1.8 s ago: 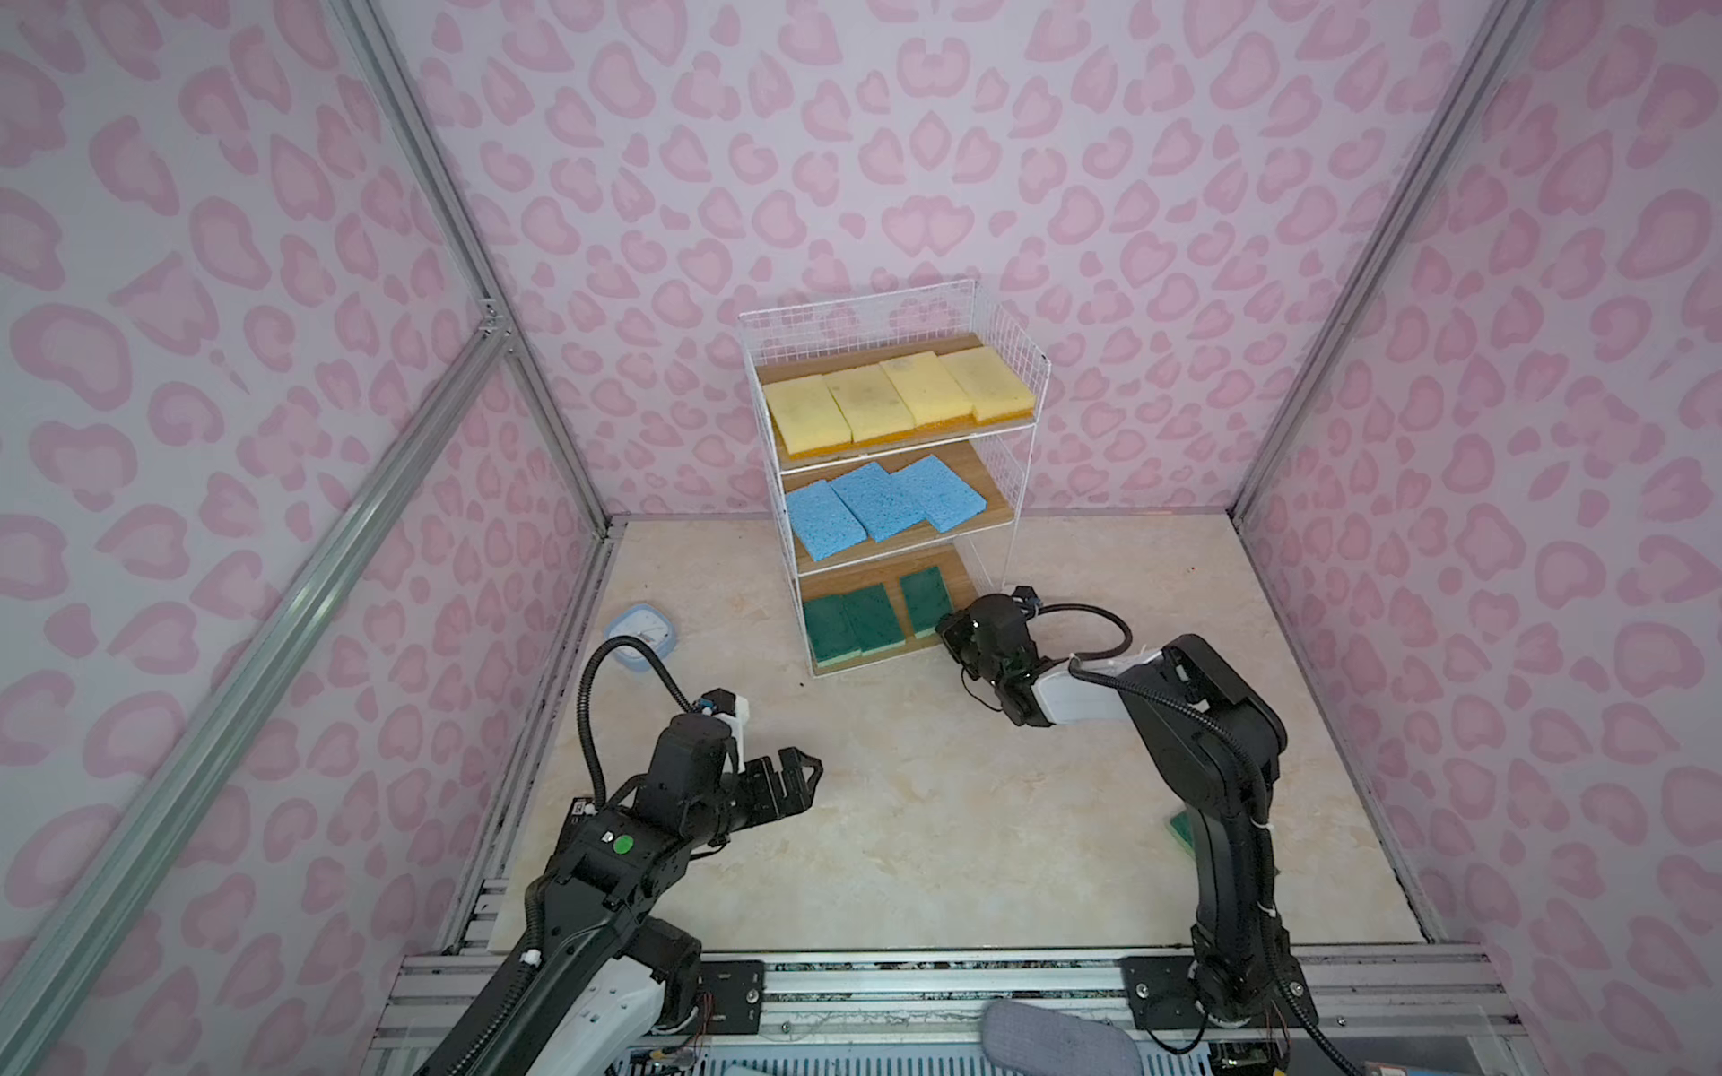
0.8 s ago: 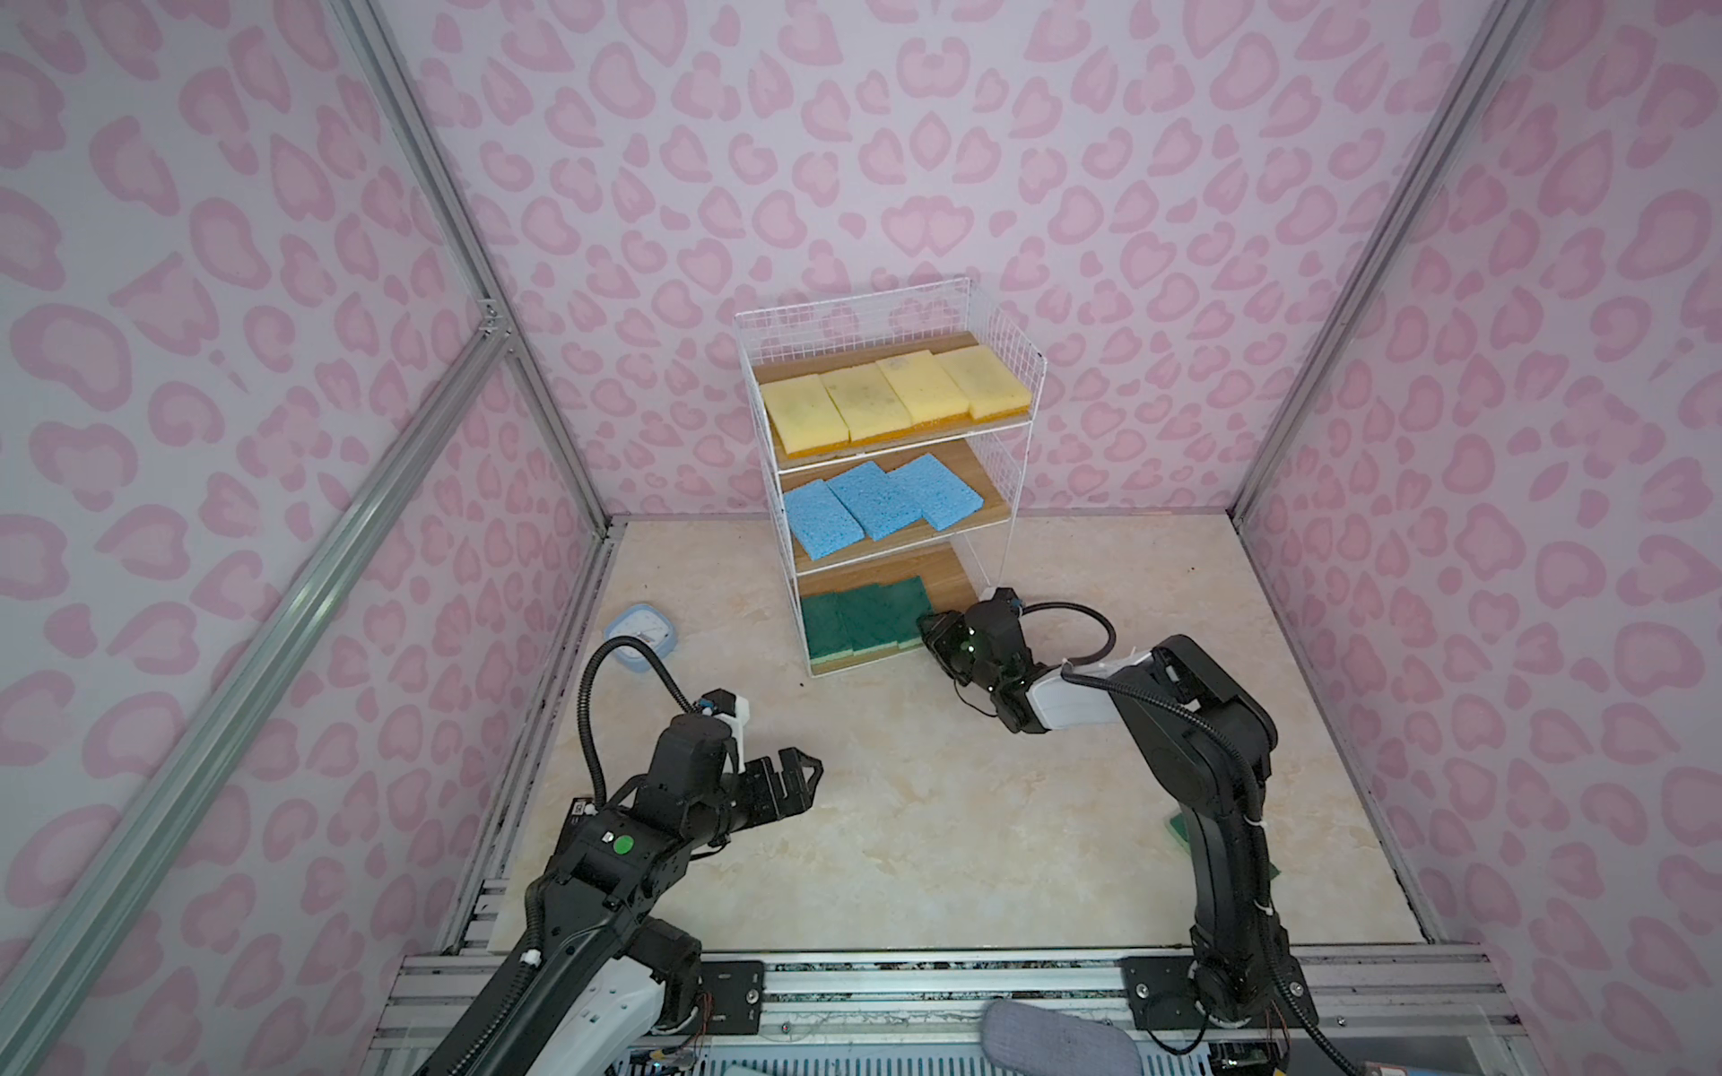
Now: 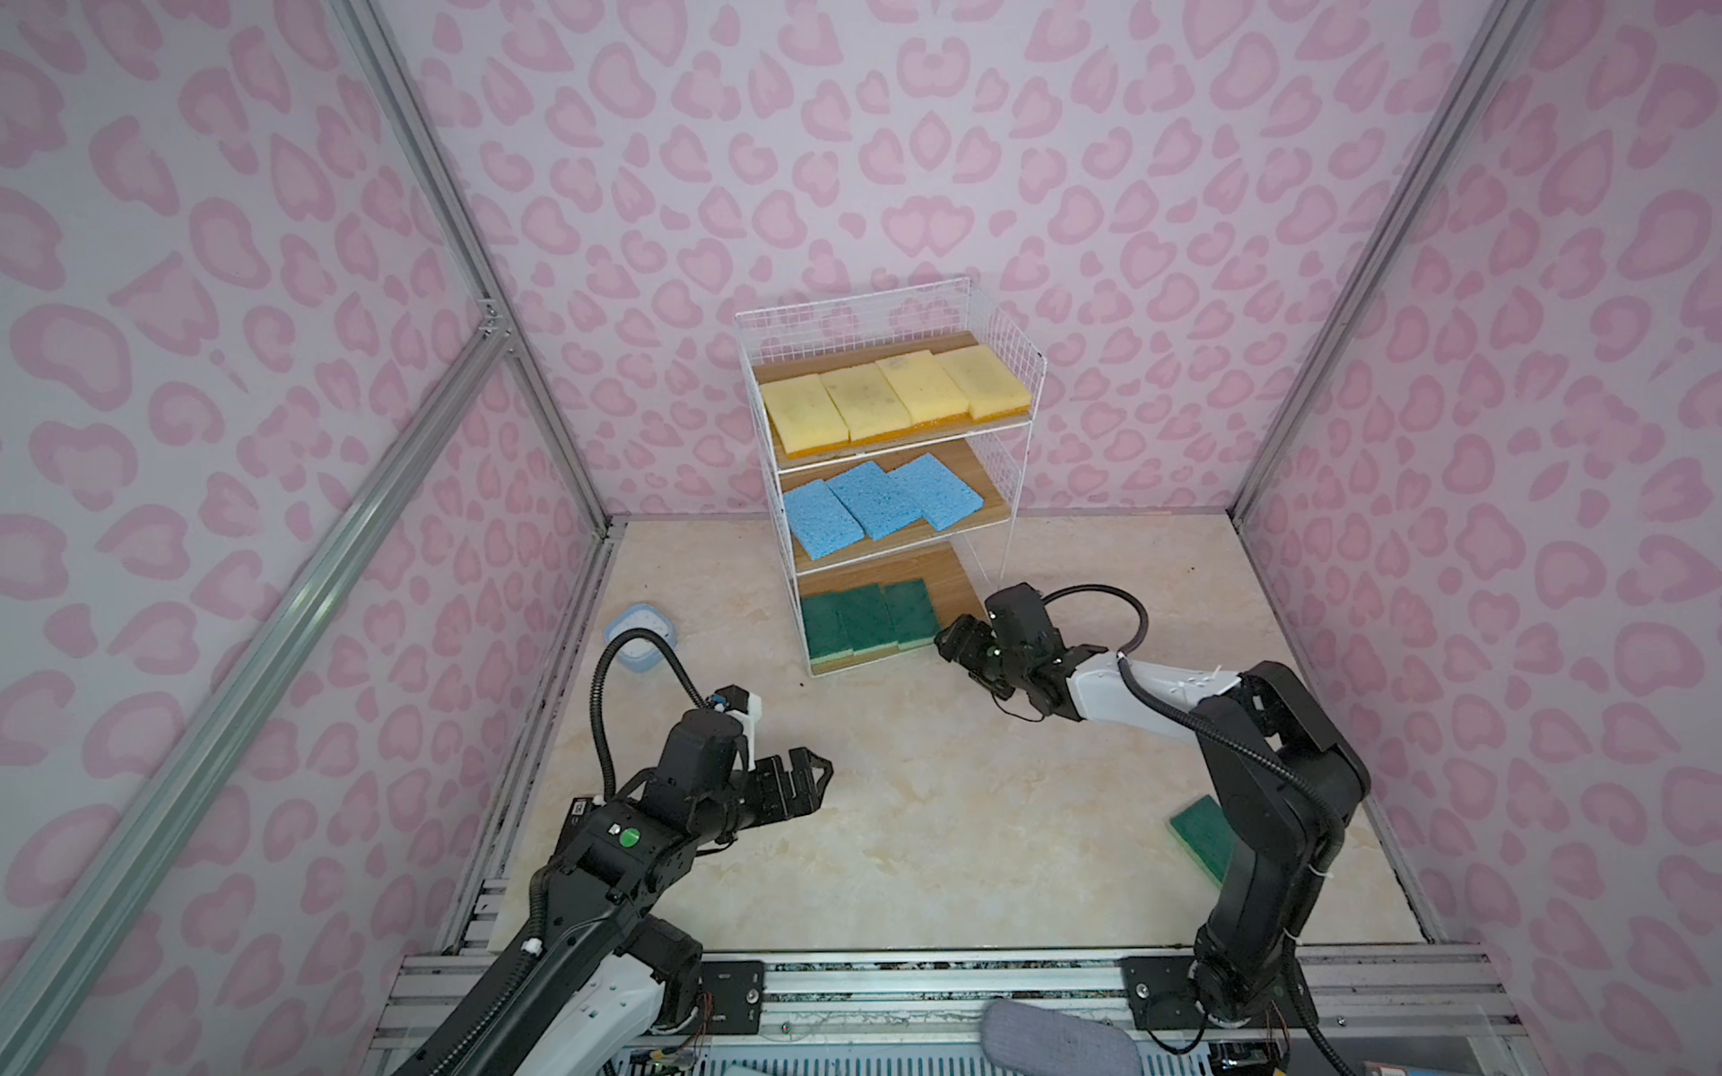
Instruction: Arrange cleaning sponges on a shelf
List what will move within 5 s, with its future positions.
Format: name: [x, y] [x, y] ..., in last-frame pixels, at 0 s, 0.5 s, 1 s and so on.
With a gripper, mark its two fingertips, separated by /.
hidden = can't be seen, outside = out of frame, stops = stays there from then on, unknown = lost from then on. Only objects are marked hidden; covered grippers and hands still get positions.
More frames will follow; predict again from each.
green sponge: [1222, 847] [1222, 847] [1222, 847] [1185, 831] [1022, 759] [982, 745] [982, 745] [980, 743] [981, 733] [991, 688] [989, 630]
robot's left gripper: [771, 783]/[832, 769] [813, 788]/[876, 783] [836, 776]/[899, 774] [833, 778]/[896, 776] [818, 779]/[882, 776] [837, 770]/[863, 768] [876, 753]/[915, 751] [851, 760]/[906, 756] [824, 778]/[878, 774] [801, 792]/[856, 787] [782, 764]/[840, 761]
robot's right gripper: [937, 638]/[972, 664] [1094, 680]/[1140, 707] [1189, 773]/[1230, 817] [1162, 804]/[1205, 844] [964, 715]/[1004, 734] [969, 669]/[993, 683] [1040, 700]/[1059, 716] [1016, 726]/[1037, 741] [1017, 742]/[1021, 744] [1026, 724]/[1027, 725] [1017, 630]/[1018, 630]

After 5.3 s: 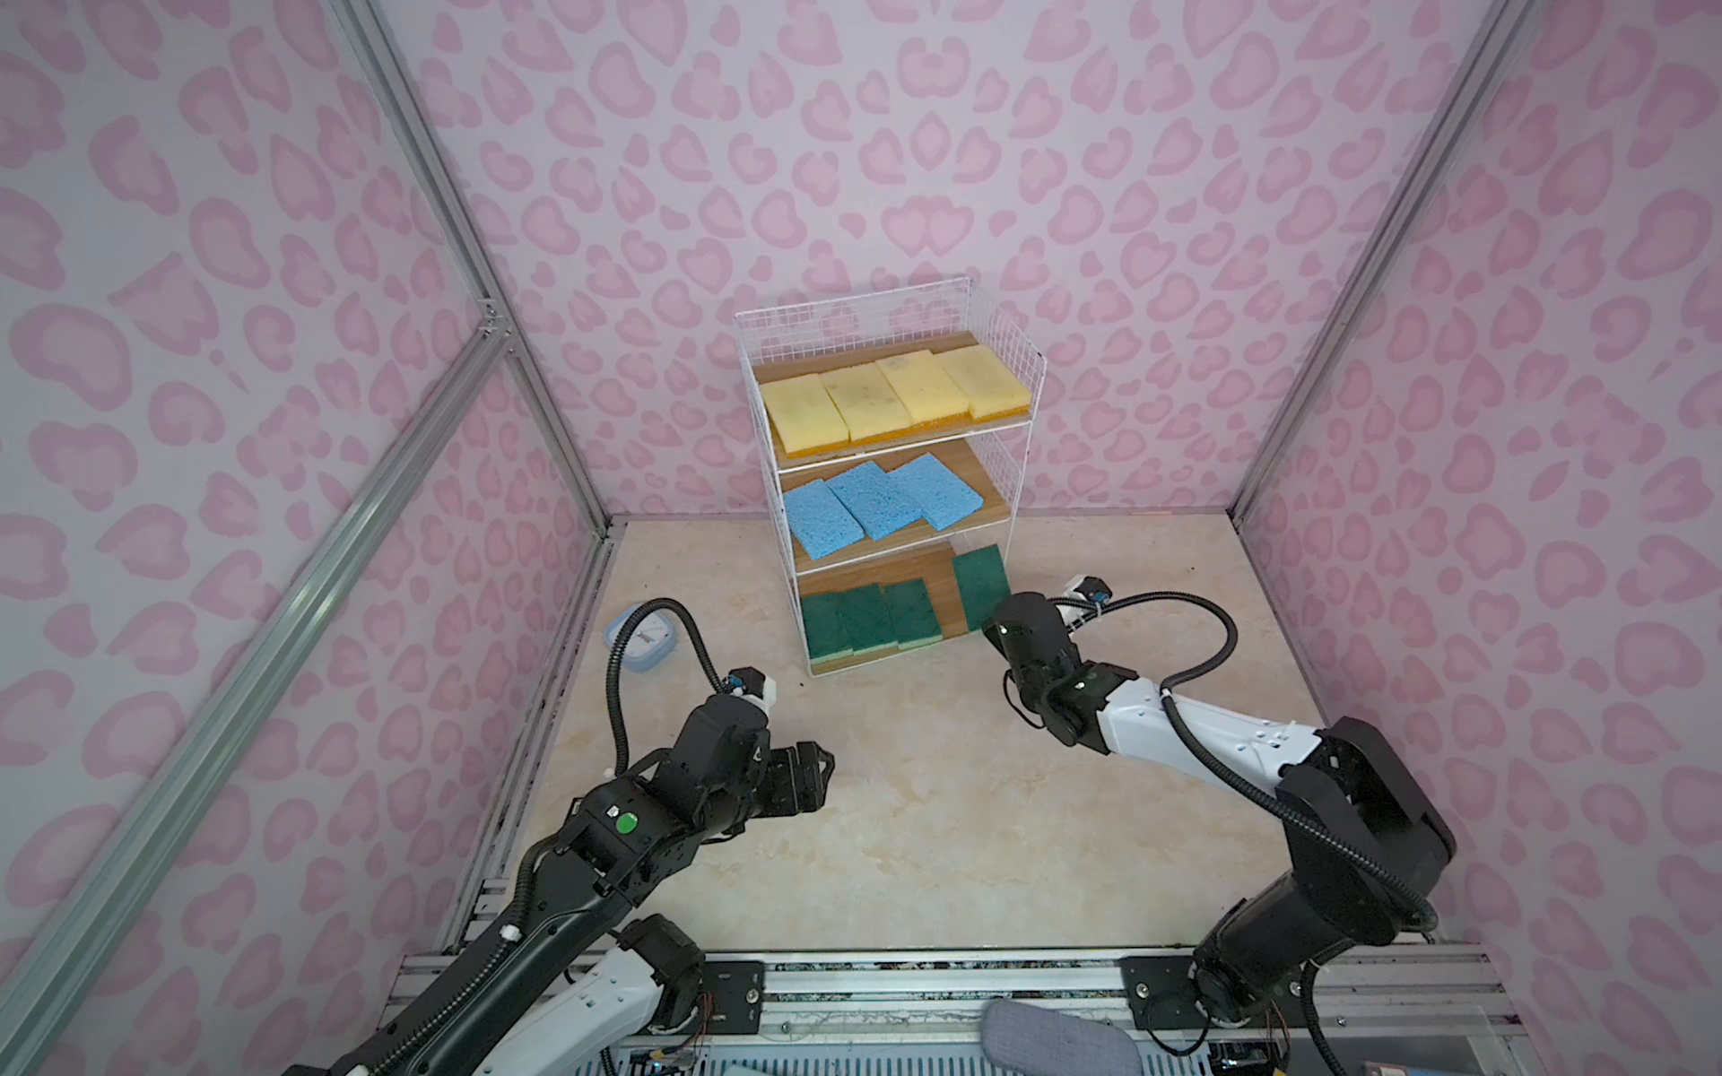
green sponge: [982, 586] [964, 585] [955, 584] [948, 593] stops
robot's left gripper: [774, 766]/[832, 761] [775, 767]/[833, 763] [776, 769]/[833, 763] [776, 766]/[834, 760] [776, 765]/[834, 759] [775, 767]/[833, 760] [774, 764]/[833, 757] [748, 741]/[812, 732] [627, 711]/[713, 685] [612, 693]/[694, 671] [613, 687]/[682, 663]
robot's right gripper: [1013, 610]/[1014, 610] [990, 600]/[991, 601] [987, 598]/[988, 599] [979, 605]/[980, 606] [967, 601]/[989, 617] [960, 600]/[983, 616] [959, 595]/[993, 615] [975, 600]/[1013, 615] [1036, 646]/[1098, 647] [1187, 689]/[1255, 718] [1205, 685]/[1274, 723]

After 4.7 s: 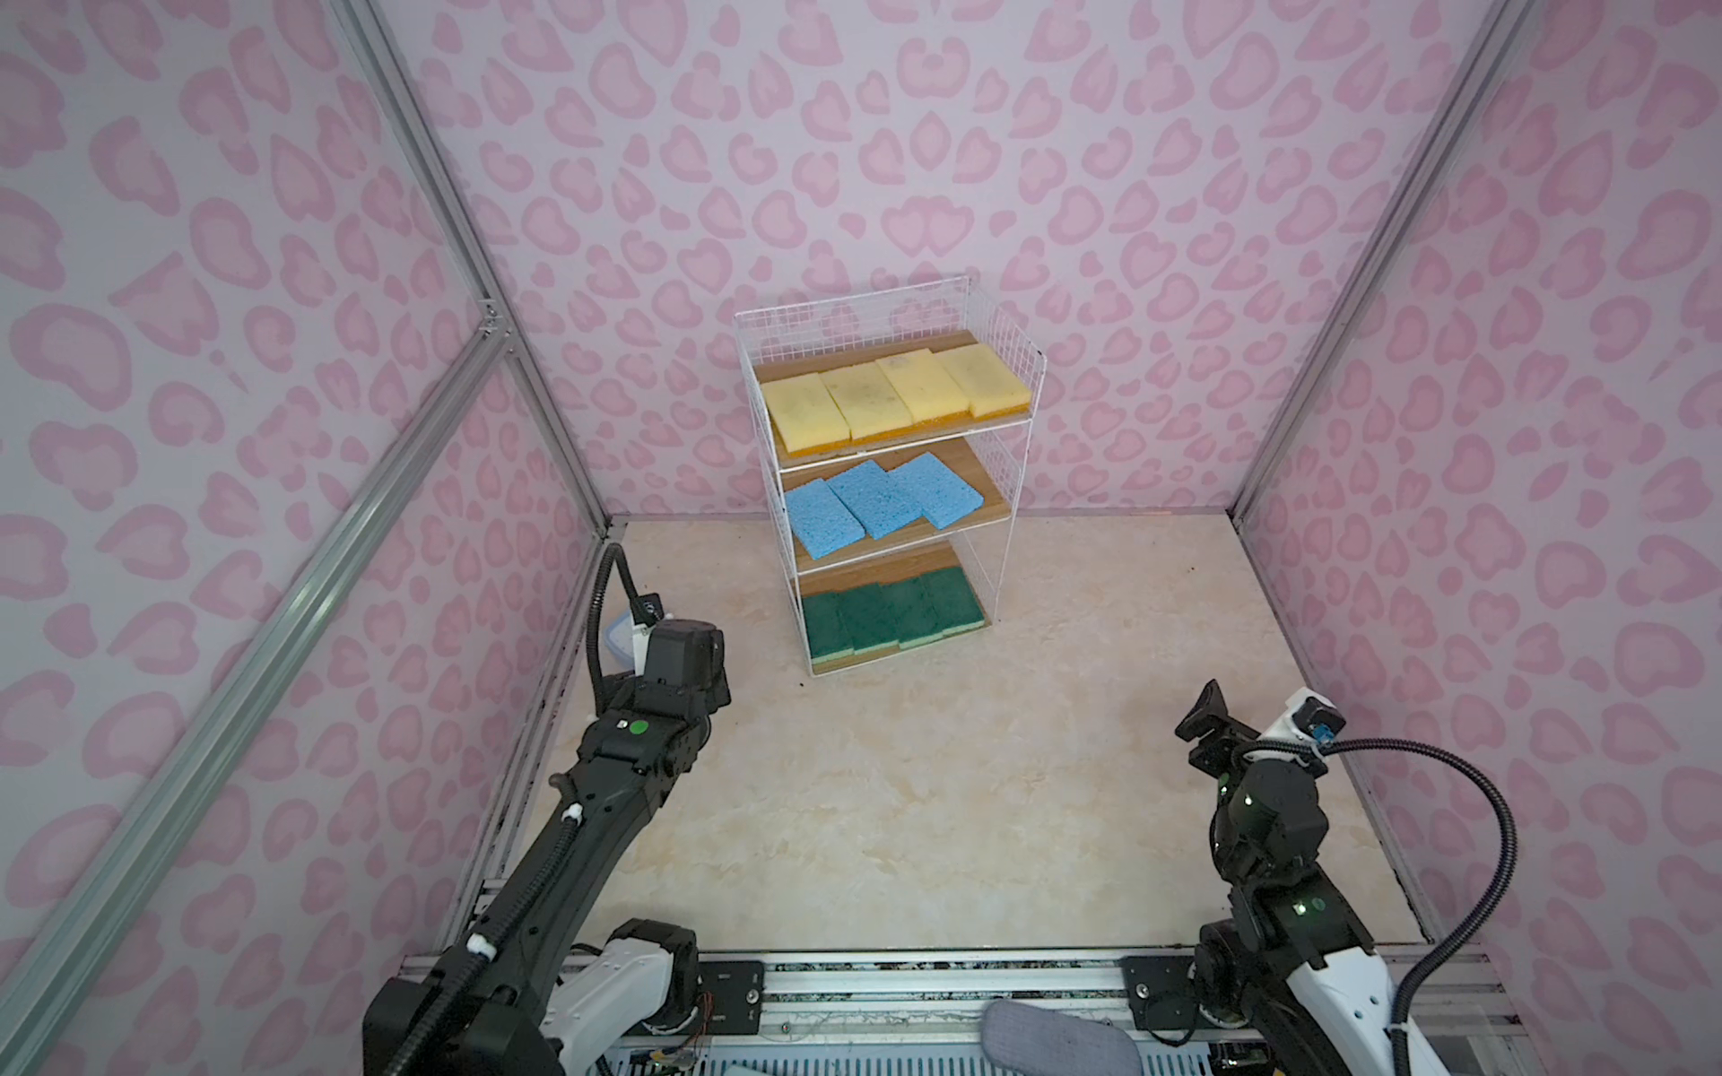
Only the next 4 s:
robot's left gripper: [620, 684]/[696, 664] [621, 702]/[689, 680] [632, 684]/[698, 660] [636, 669]/[702, 650] [652, 666]/[717, 655] stops
robot's right gripper: [1210, 684]/[1280, 722] [1201, 689]/[1270, 727] [1181, 670]/[1250, 703] [1183, 674]/[1255, 703] [1159, 650]/[1233, 669] [1154, 646]/[1225, 662] stops

